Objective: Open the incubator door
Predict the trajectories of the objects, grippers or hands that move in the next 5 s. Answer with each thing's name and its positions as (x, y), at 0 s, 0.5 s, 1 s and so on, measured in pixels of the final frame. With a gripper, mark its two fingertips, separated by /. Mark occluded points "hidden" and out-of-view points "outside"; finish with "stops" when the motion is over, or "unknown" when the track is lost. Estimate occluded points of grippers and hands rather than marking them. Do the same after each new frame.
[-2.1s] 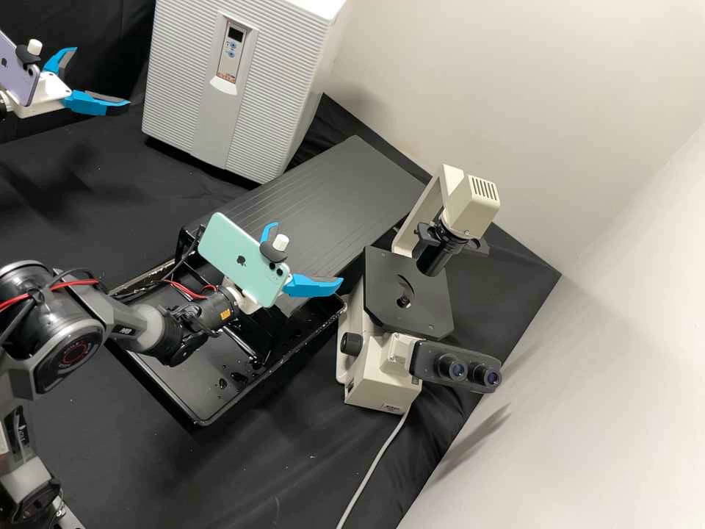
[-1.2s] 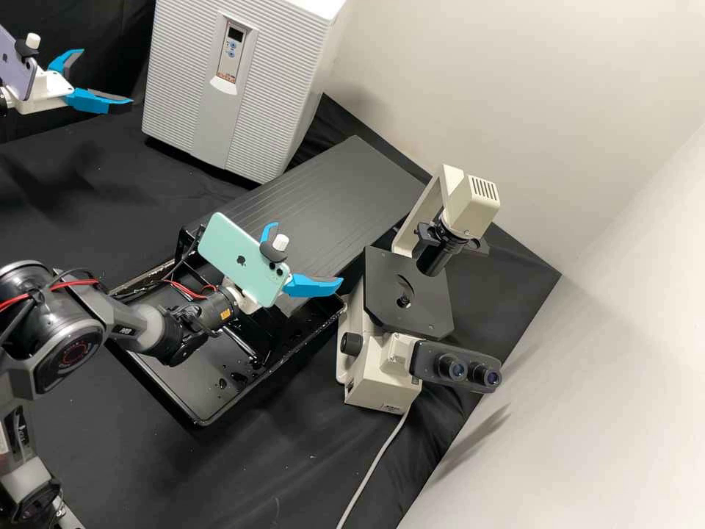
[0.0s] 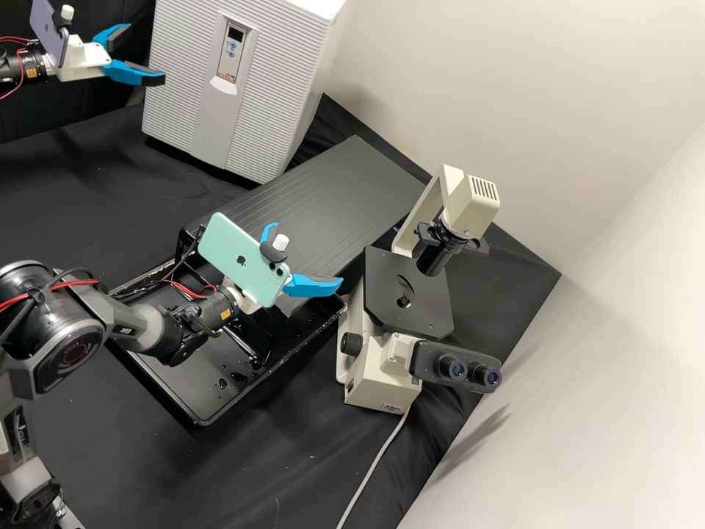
left gripper: (131, 25)/(165, 78) (143, 29)/(174, 77) (154, 34)/(183, 76) (158, 35)/(185, 77) (157, 36)/(183, 81) (156, 40)/(178, 86) (156, 40)/(176, 88) (156, 39)/(176, 85) (158, 40)/(181, 87) (159, 34)/(184, 83) (159, 30)/(183, 78)

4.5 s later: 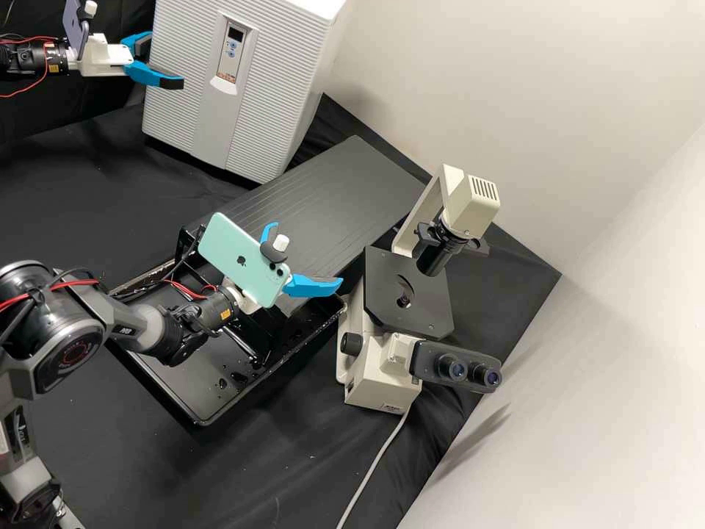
left gripper: (159, 34)/(184, 83) (159, 30)/(183, 78) (159, 26)/(182, 75) (158, 26)/(183, 73) (157, 28)/(182, 71) (157, 28)/(183, 67) (157, 28)/(181, 58) (157, 28)/(178, 51) (156, 30)/(173, 48) (153, 34)/(168, 49) (149, 41)/(161, 53)

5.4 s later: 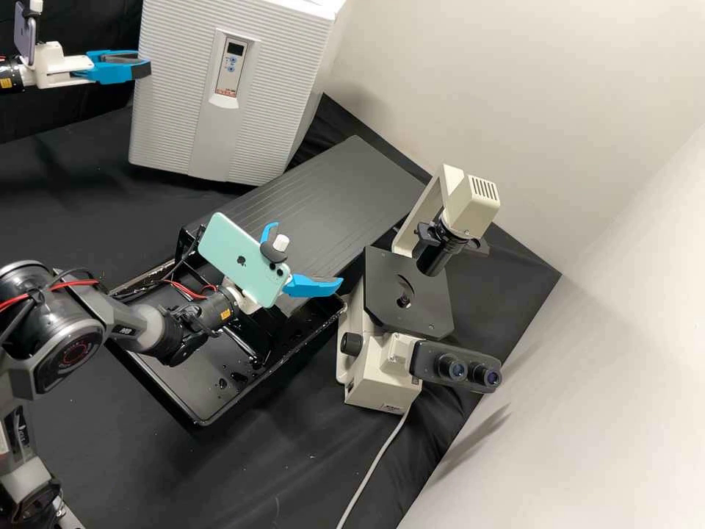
white ribbed incubator door: (222, 89) (225, 97) (232, 106) (237, 110) (238, 111) (238, 111) (238, 111) (241, 114) (248, 121) stops
left gripper: (143, 55)/(151, 68) (130, 76)/(133, 90) (115, 81)/(118, 96) (110, 79)/(114, 94) (111, 76)/(116, 89) (131, 89)/(134, 101) (151, 91)/(153, 105) (173, 94)/(174, 109) (195, 104)/(194, 120) (185, 98)/(188, 116) (139, 71)/(153, 94)

